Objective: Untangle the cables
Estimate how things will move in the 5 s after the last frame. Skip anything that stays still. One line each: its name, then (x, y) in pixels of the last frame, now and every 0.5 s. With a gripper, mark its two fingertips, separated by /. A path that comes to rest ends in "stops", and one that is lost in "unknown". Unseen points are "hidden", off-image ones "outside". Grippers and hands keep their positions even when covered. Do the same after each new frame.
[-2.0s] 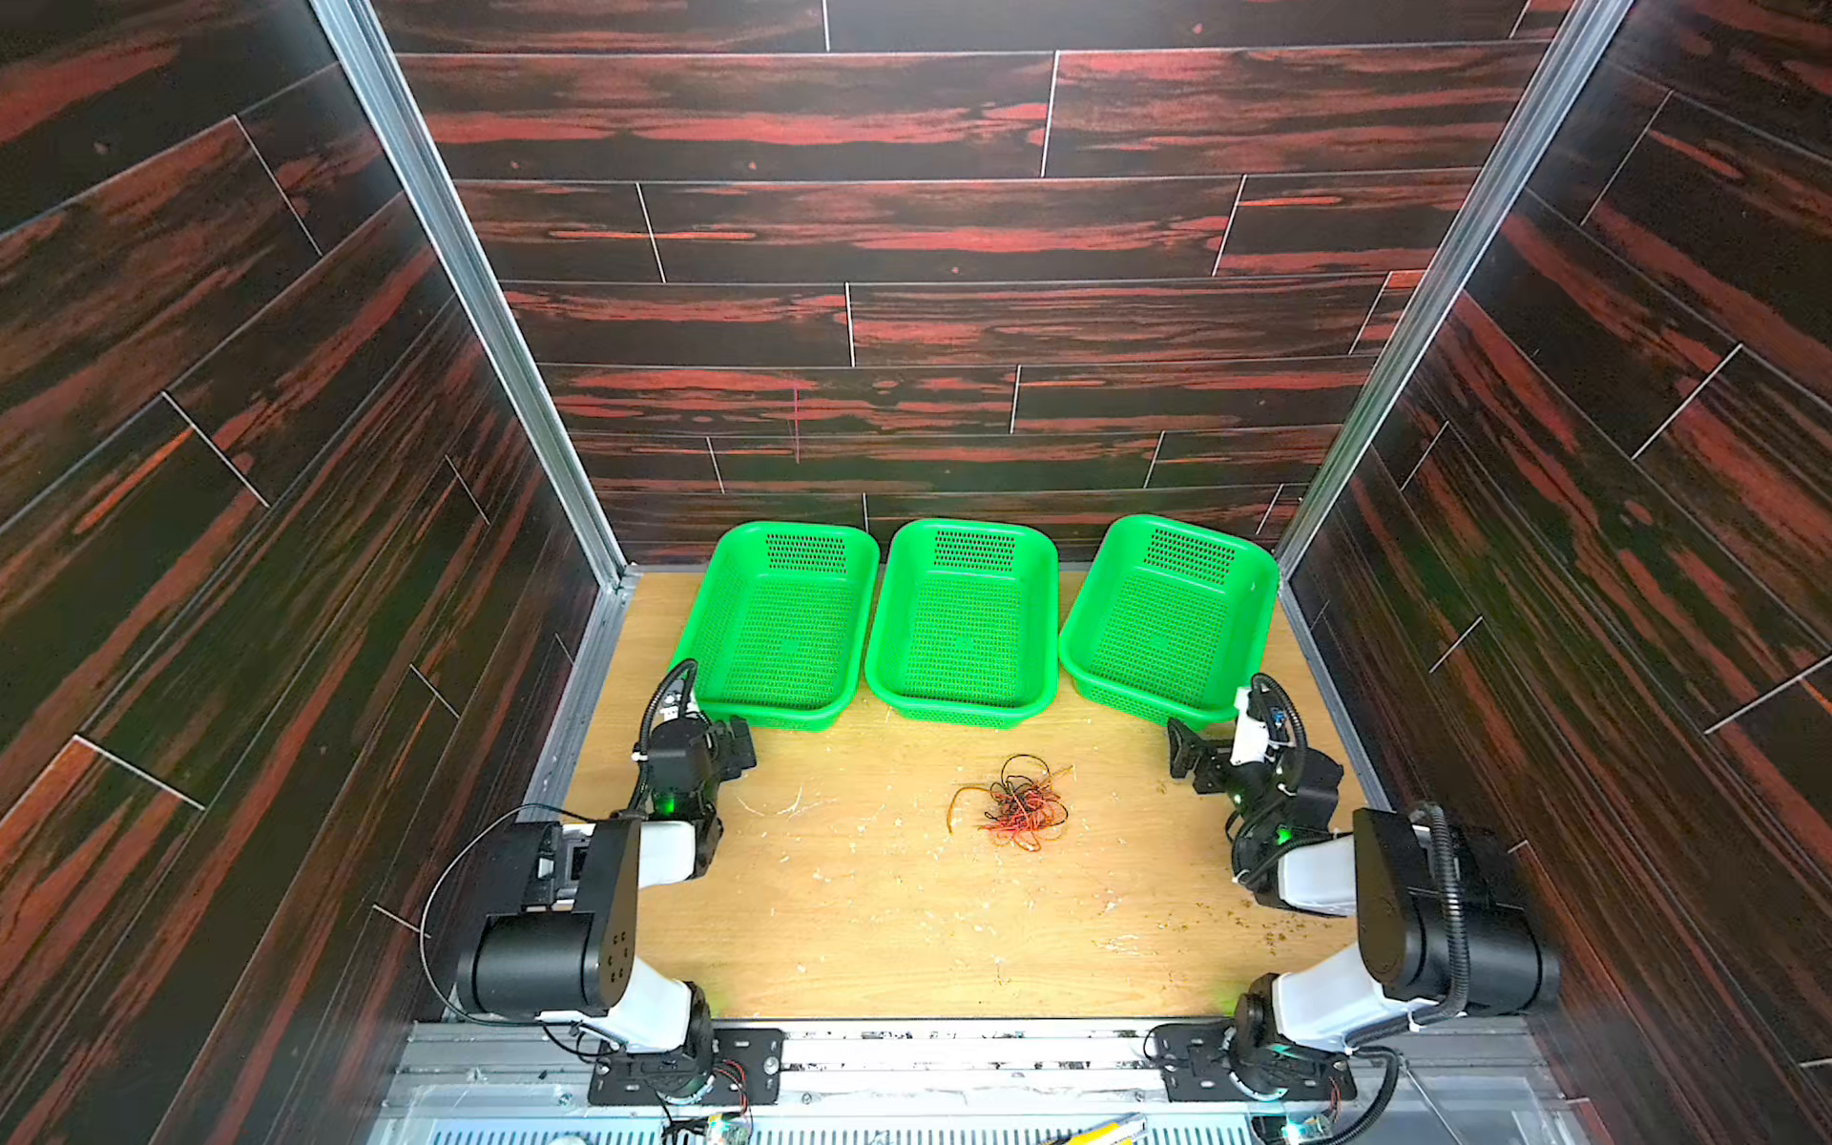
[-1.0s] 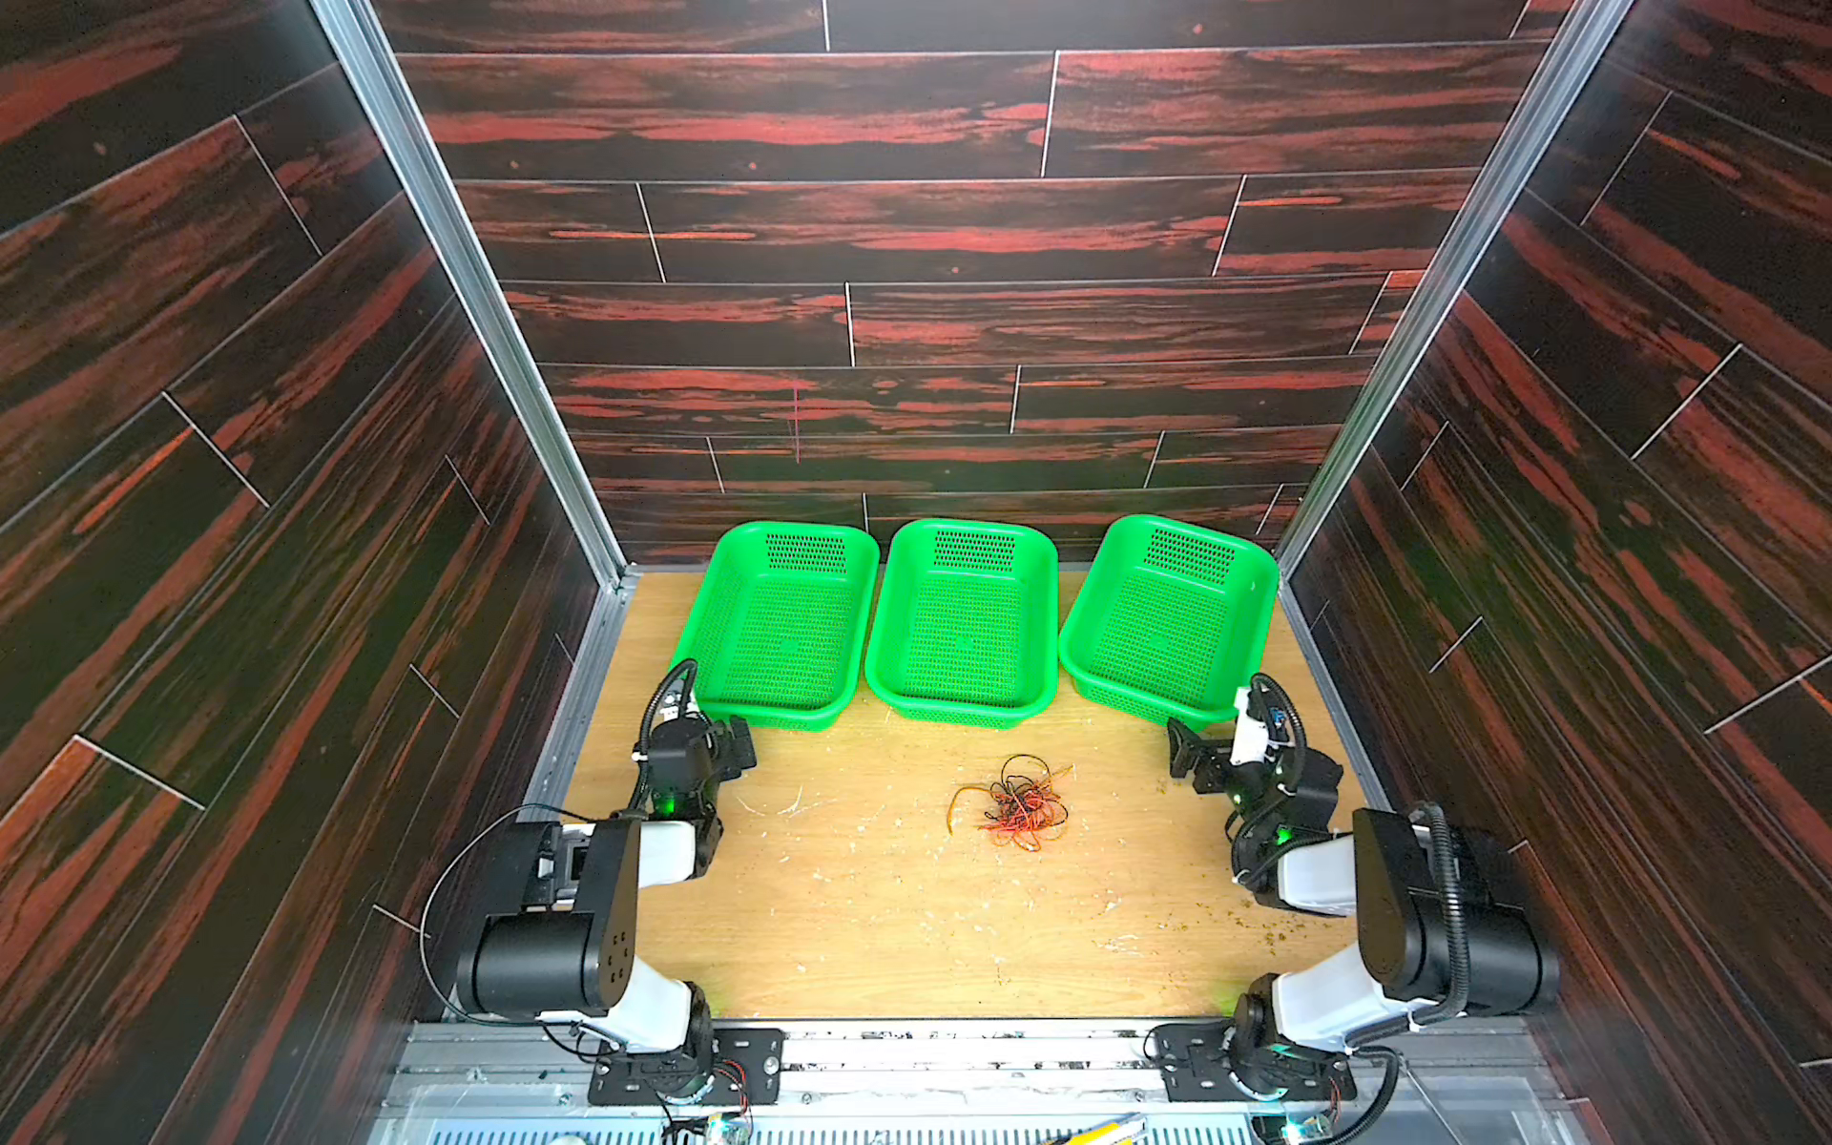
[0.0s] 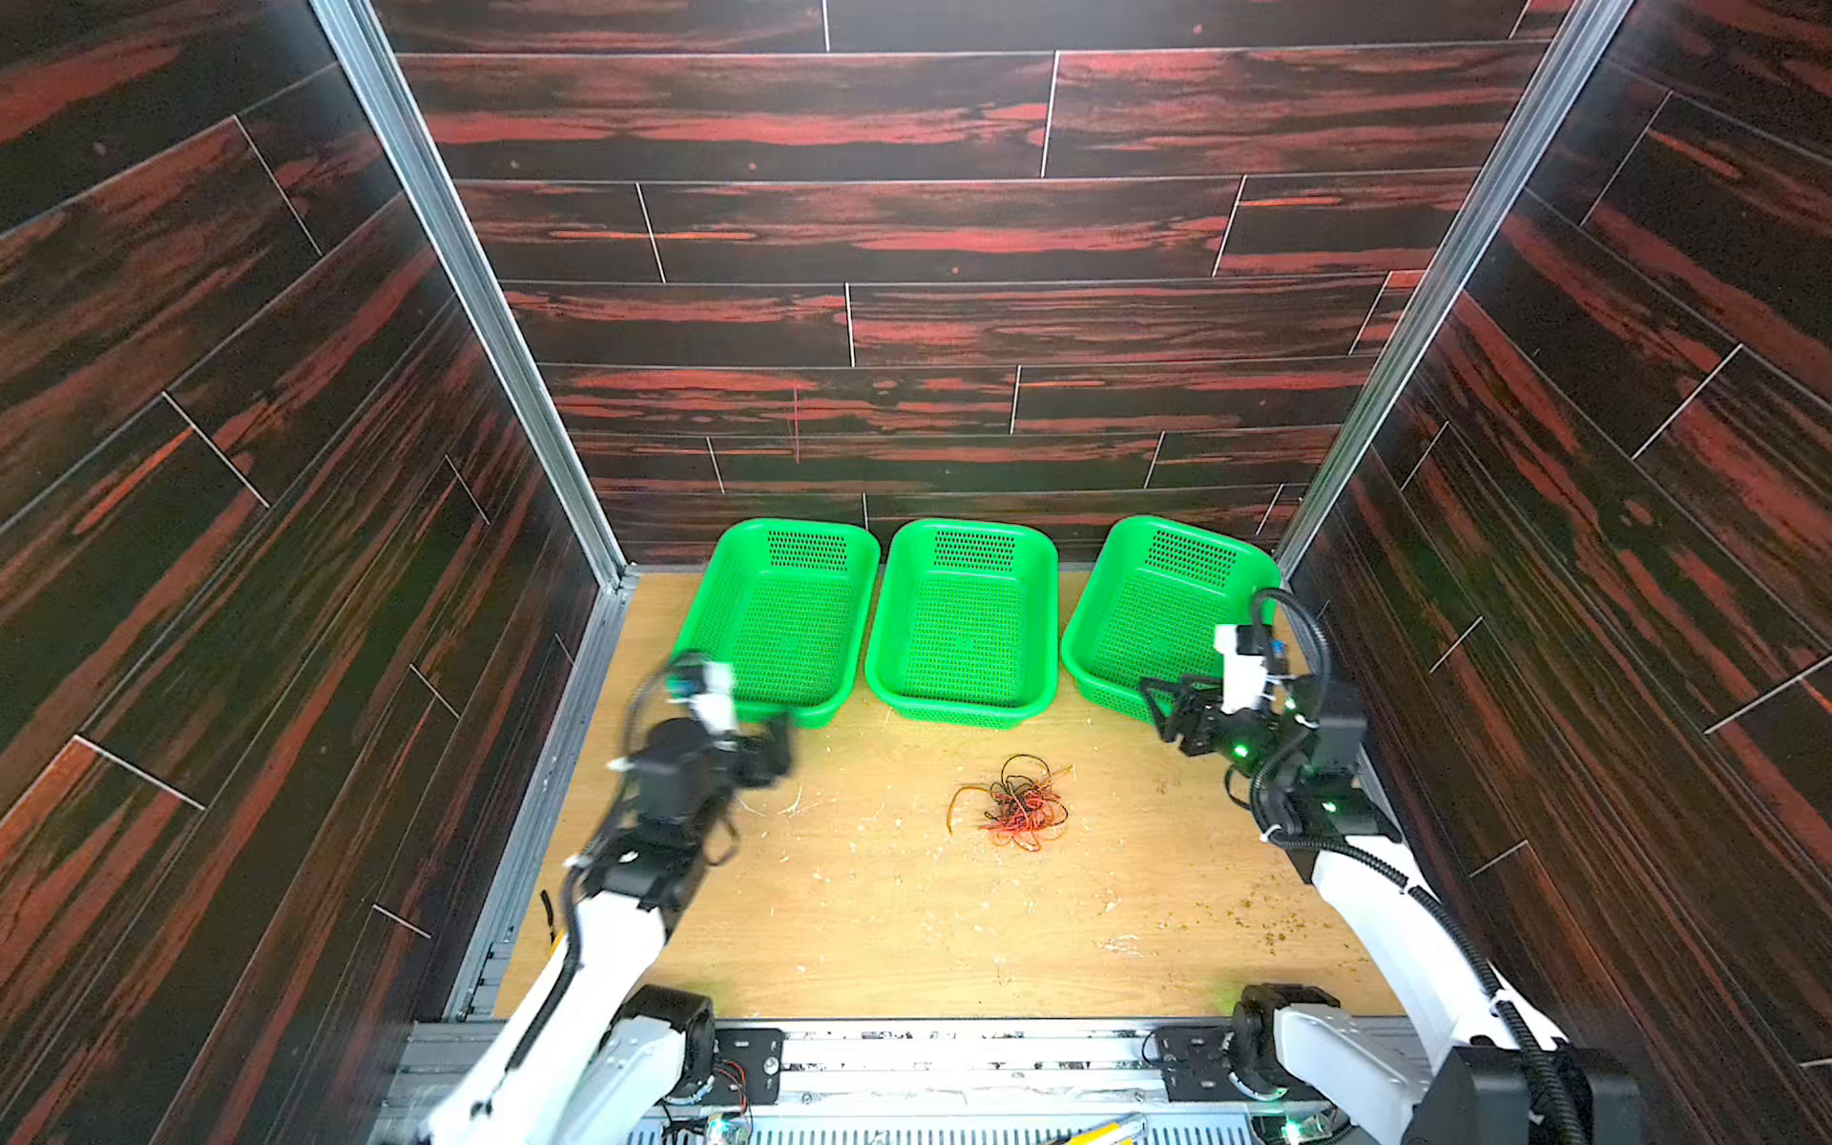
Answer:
red and orange cable tangle: (1019, 810) (1019, 810) (1019, 810) (1004, 810) (996, 811) (989, 815) (979, 824) (969, 823) (974, 818) (993, 816) (1022, 816)
black cable: (1019, 787) (1019, 787) (1019, 787) (1012, 782) (1005, 782) (996, 787) (981, 799) (966, 800) (971, 795) (988, 793) (1011, 793)
black cable: (1016, 796) (1016, 796) (1016, 796) (1004, 793) (997, 794) (990, 797) (976, 805) (963, 806) (968, 801) (986, 799) (1011, 799)
robot's left gripper: (734, 717)/(791, 711) (927, 768)/(971, 793) (958, 765)/(1001, 785) (977, 760)/(1018, 768) (957, 762)/(998, 766) (930, 759)/(968, 766) (898, 750)/(940, 747) (907, 784)/(948, 773) (937, 786)/(958, 779) (937, 761)/(939, 761) (867, 732)/(869, 732)
robot's right gripper: (1142, 681)/(1180, 677) (1059, 763)/(1082, 758) (1034, 818)/(1046, 817) (1035, 824)/(1041, 823) (1004, 821)/(1025, 811) (985, 804)/(1006, 791) (969, 806)/(970, 805) (962, 794)/(963, 792) (963, 784)/(964, 782) (989, 773)/(990, 772) (1024, 780)/(1025, 779)

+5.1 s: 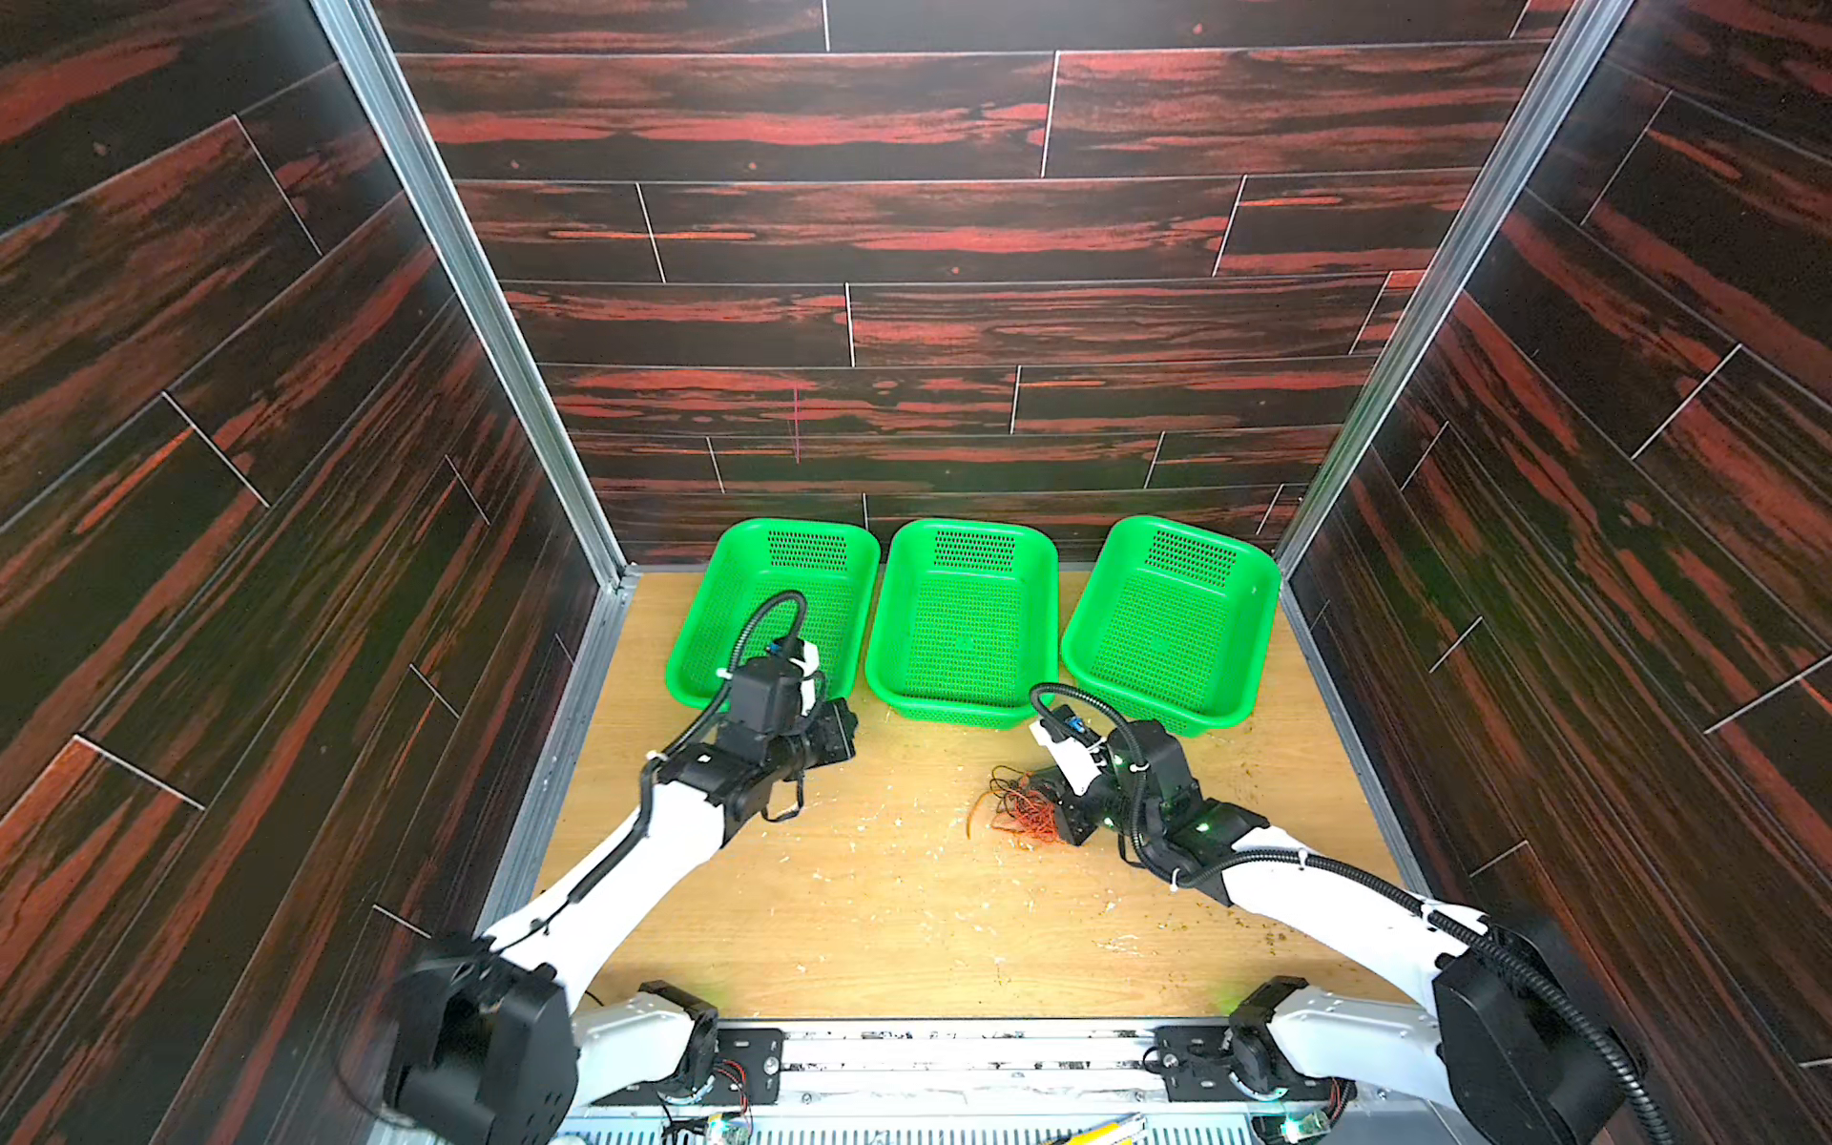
red and orange cable tangle: (1028, 816) (1008, 816) (991, 825) (988, 820) (982, 816) (998, 816) (1033, 806) (1068, 801) stops
black cable: (1016, 793) (997, 791) (986, 795) (982, 793) (970, 781) (950, 745) (949, 724) (945, 702) (948, 701) (942, 694) (930, 681)
black cable: (1016, 799) (997, 796) (984, 803) (982, 802) (976, 796) (986, 796) (1012, 778) (1052, 766) stops
robot's left gripper: (855, 723)/(857, 722) (908, 764)/(942, 764) (933, 790)/(971, 785) (956, 790)/(968, 787) (940, 760)/(942, 760) (887, 680)/(888, 680) (850, 636)/(852, 636) (811, 589)/(813, 589) (822, 584)/(823, 584) (858, 593)/(859, 593) (859, 594)/(861, 594)
robot's right gripper: (1032, 780)/(1033, 779) (1012, 783)/(1013, 782) (987, 794)/(987, 792) (985, 784)/(986, 783) (995, 790)/(996, 789) (1017, 801)/(1018, 800) (1067, 781)/(1069, 781) (1118, 780)/(1120, 780) (1110, 780)/(1125, 774) (1017, 759)/(1043, 727) (976, 780)/(989, 761)

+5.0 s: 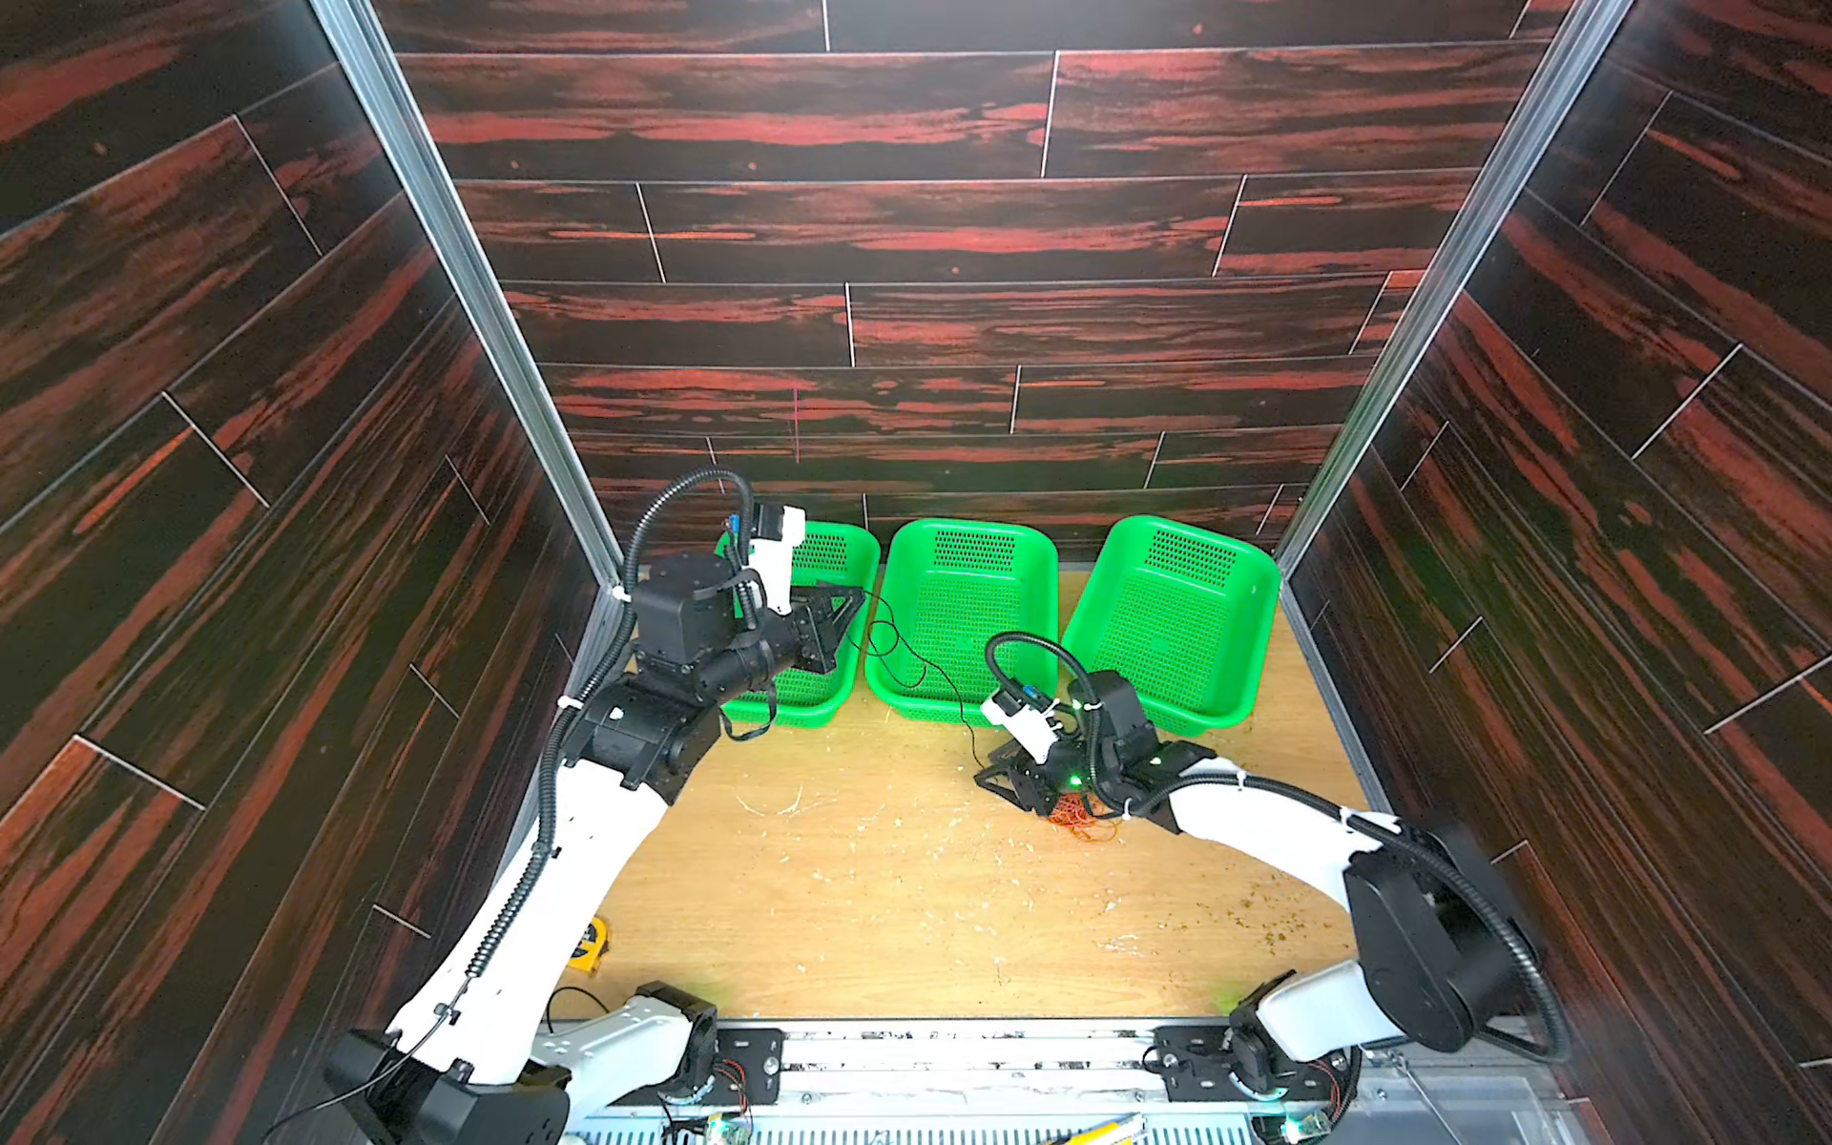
red and orange cable tangle: (1071, 801) (1071, 801) (1071, 801) (1071, 801) (1071, 801) (1071, 801) (1068, 802) (1062, 804) (1026, 817) (1009, 800) (1002, 788)
black cable: (930, 681) (927, 676) (933, 653) (945, 622) (951, 621) (954, 644) (953, 661) stops
black cable: (1050, 767) (1050, 767) (1050, 767) (1050, 767) (1050, 767) (1050, 767) (1049, 767) (1045, 767) (1006, 783) (983, 771) (973, 763)
robot's left gripper: (859, 594)/(861, 594) (862, 604)/(863, 604) (891, 647)/(892, 647) (902, 582)/(903, 582) (908, 604)/(910, 604) (892, 594)/(931, 587) (903, 608)/(954, 613) (905, 670)/(956, 681) (902, 669)/(954, 679) (885, 701)/(939, 710) (877, 721)/(926, 732)
robot's right gripper: (976, 780)/(989, 761) (973, 747)/(973, 746) (968, 693)/(968, 692) (1002, 611)/(1003, 610) (1000, 625)/(1016, 619) (1051, 641)/(1081, 631) (1081, 790)/(1113, 788) (1048, 790)/(1075, 792) (1025, 806)/(1027, 805) (1012, 782)/(1014, 779) (1006, 776)/(1008, 773)

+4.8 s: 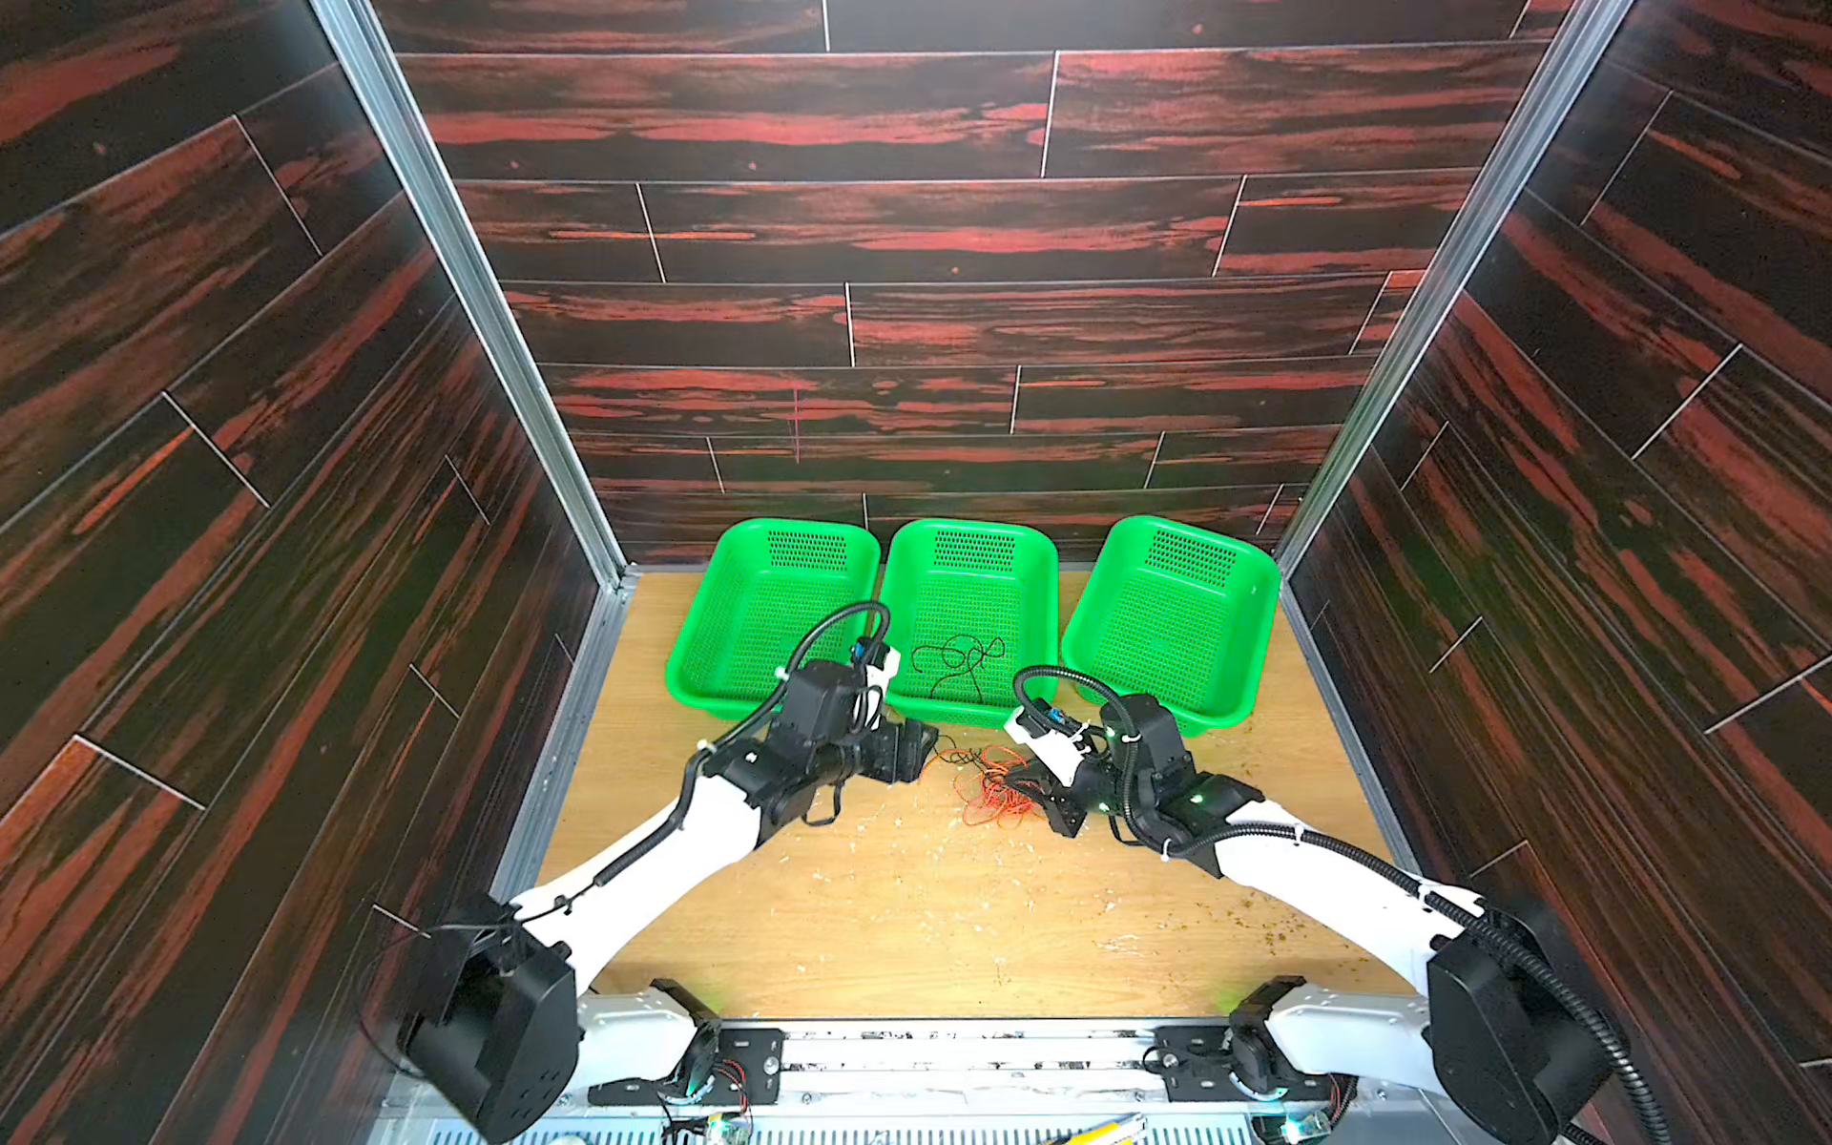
red and orange cable tangle: (1002, 793) (1002, 781) (1002, 770) (1002, 770) (1004, 786) (1007, 803) (1008, 804) (1003, 786) (932, 769) (907, 767) (912, 769)
black cable: (976, 767) (967, 756) (976, 753) (976, 750) (962, 738) (948, 727) (937, 714) (930, 690) (909, 669) (915, 674) (917, 685)
robot's left gripper: (887, 723)/(936, 736) (900, 703)/(945, 705) (927, 734)/(968, 724) (953, 735)/(964, 731) (918, 685)/(919, 685) (876, 622)/(877, 622) (855, 591)/(857, 591) (849, 563)/(850, 563) (891, 550)/(892, 550) (926, 567)/(928, 567) (947, 573)/(949, 573)
robot's right gripper: (1006, 779)/(1007, 776) (1012, 769)/(1013, 765) (1014, 758)/(1015, 755) (1011, 758)/(1013, 754) (1014, 771)/(1015, 768) (1014, 790)/(1016, 786) (1025, 798)/(1027, 795) (1027, 791)/(1029, 787) (1026, 800)/(1042, 778) (948, 746)/(967, 709) (895, 726)/(911, 693)

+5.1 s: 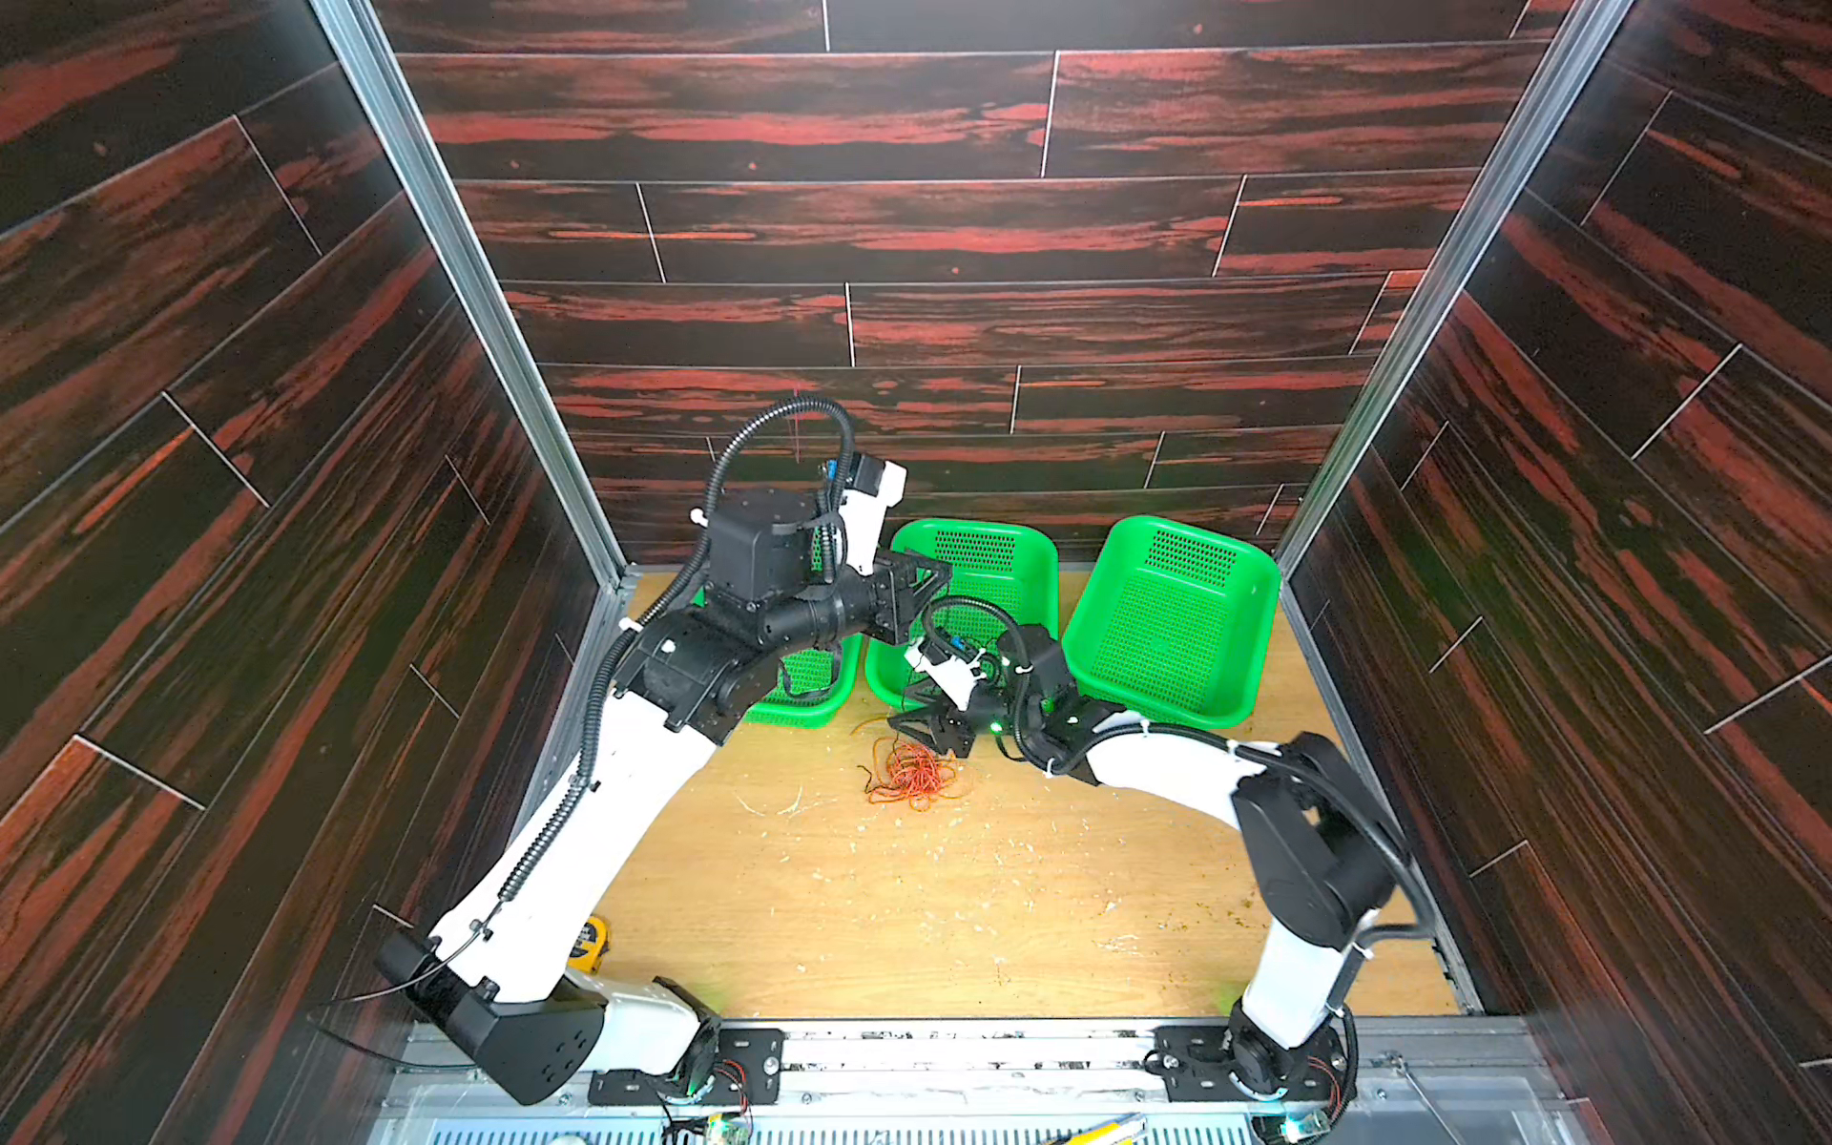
red and orange cable tangle: (913, 770) (916, 768) (928, 749) (954, 750) (959, 756) (949, 759) (957, 759) (978, 764) stops
black cable: (916, 687) (910, 698) (920, 694) (943, 705) (950, 714) (952, 718) (959, 721) (962, 735) (962, 745) stops
robot's left gripper: (948, 571)/(949, 571) (904, 587)/(906, 588) (882, 633)/(896, 634) (902, 672)/(933, 681) (923, 692)/(956, 708) (931, 693)/(963, 709) (898, 695)/(928, 709) (831, 707)/(877, 716) (770, 709)/(824, 713) (846, 714)/(912, 738) (922, 712)/(976, 743)
robot's right gripper: (890, 720)/(904, 694) (899, 703)/(899, 703) (925, 678)/(926, 677) (947, 668)/(947, 668) (947, 676)/(947, 676) (946, 678)/(946, 677) (971, 667)/(971, 666) (987, 675)/(988, 674) (991, 700)/(992, 700) (999, 712)/(1000, 712) (992, 719)/(993, 719)

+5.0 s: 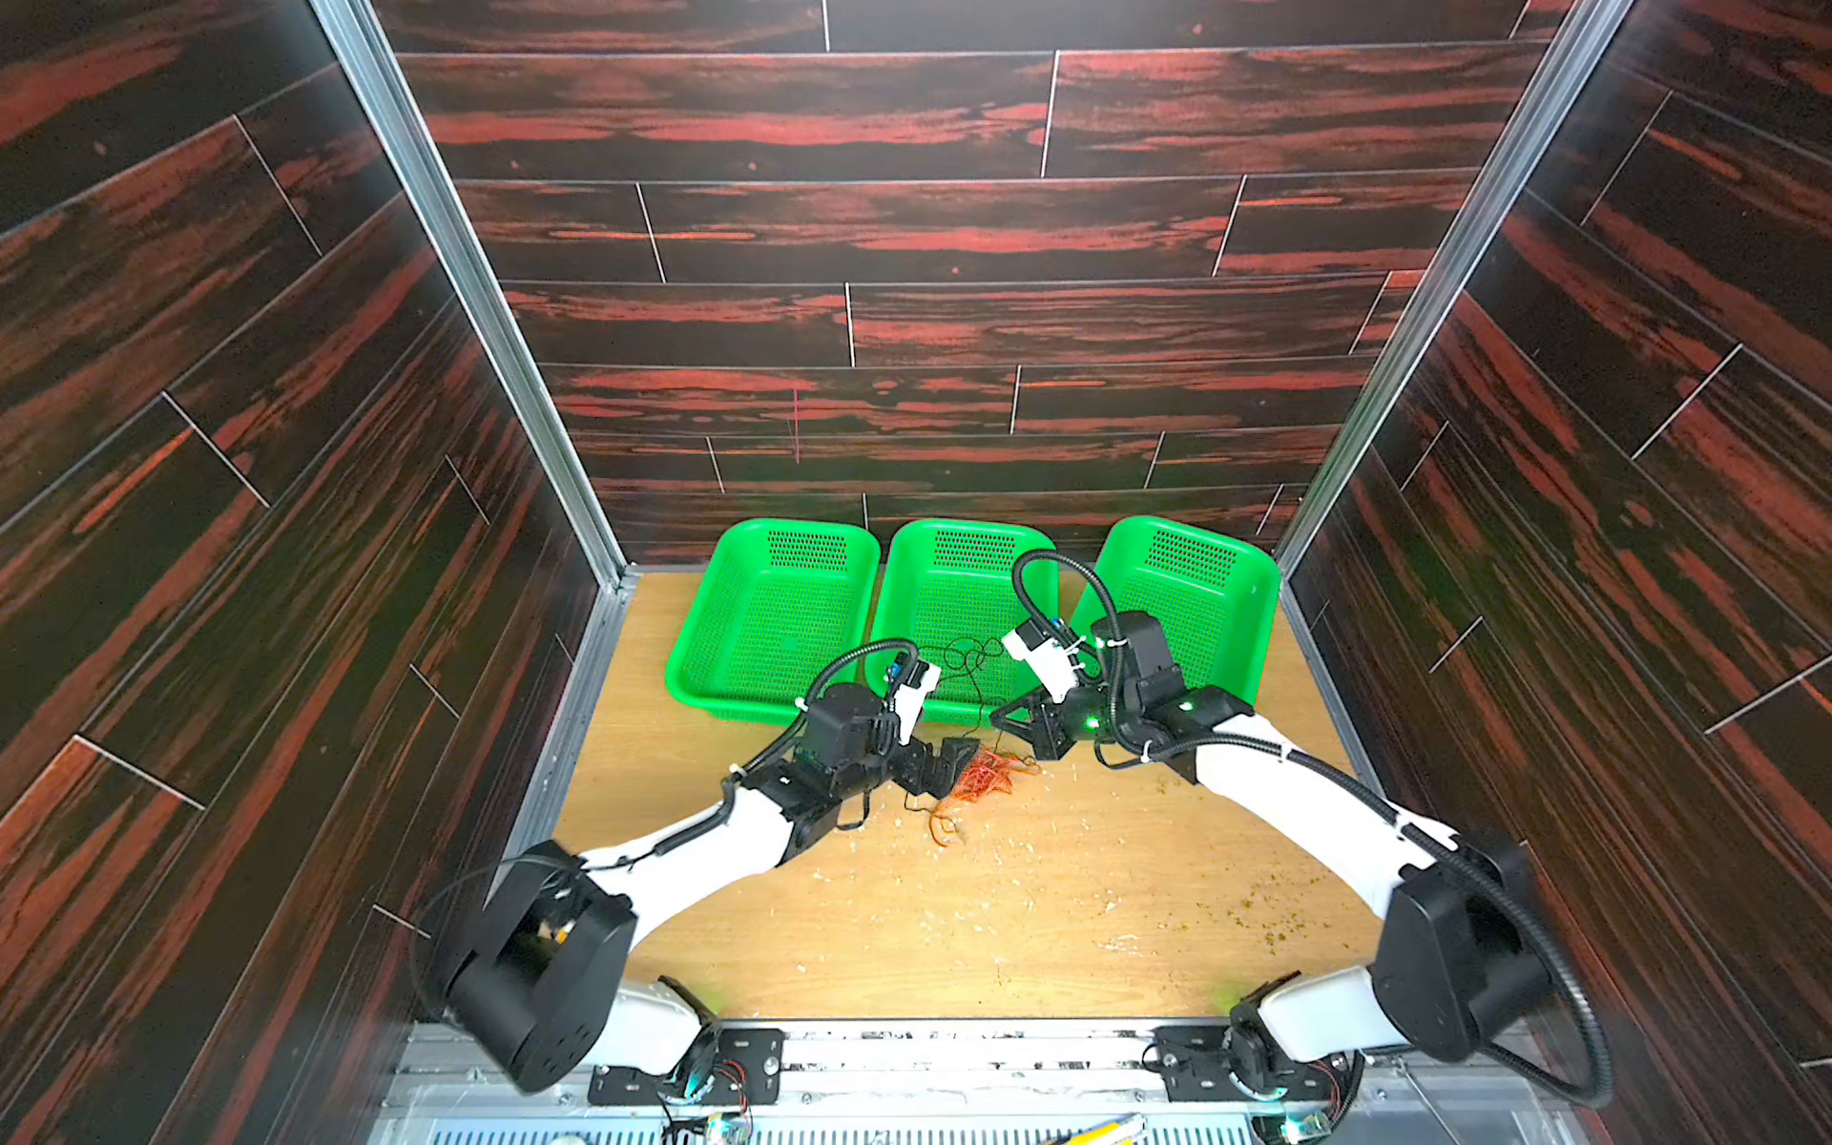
red and orange cable tangle: (976, 779) (989, 799) (1002, 801) (1002, 796) (1001, 801) (999, 807) (1008, 807) (1007, 814) (996, 830) (949, 830) (936, 833)
black cable: (973, 753) (976, 764) (982, 767) (982, 764) (981, 769) (979, 776) (970, 784) (958, 802) (946, 803) (921, 785) (919, 787)
robot's left gripper: (922, 713)/(976, 744) (934, 708)/(982, 730) (947, 726)/(993, 754) (909, 721)/(960, 752) (950, 723)/(1000, 762) (958, 700)/(1006, 731) (937, 703)/(965, 717) (910, 687)/(922, 693) (885, 682)/(887, 683) stops
robot's right gripper: (992, 719)/(993, 718) (989, 727)/(990, 726) (995, 726)/(996, 725) (1001, 731)/(1002, 731) (997, 735)/(998, 735) (995, 739)/(996, 738) (1005, 739)/(1006, 738) (1009, 744)/(1009, 743) (989, 763)/(1000, 752) (978, 786)/(999, 773) (938, 801)/(958, 785)

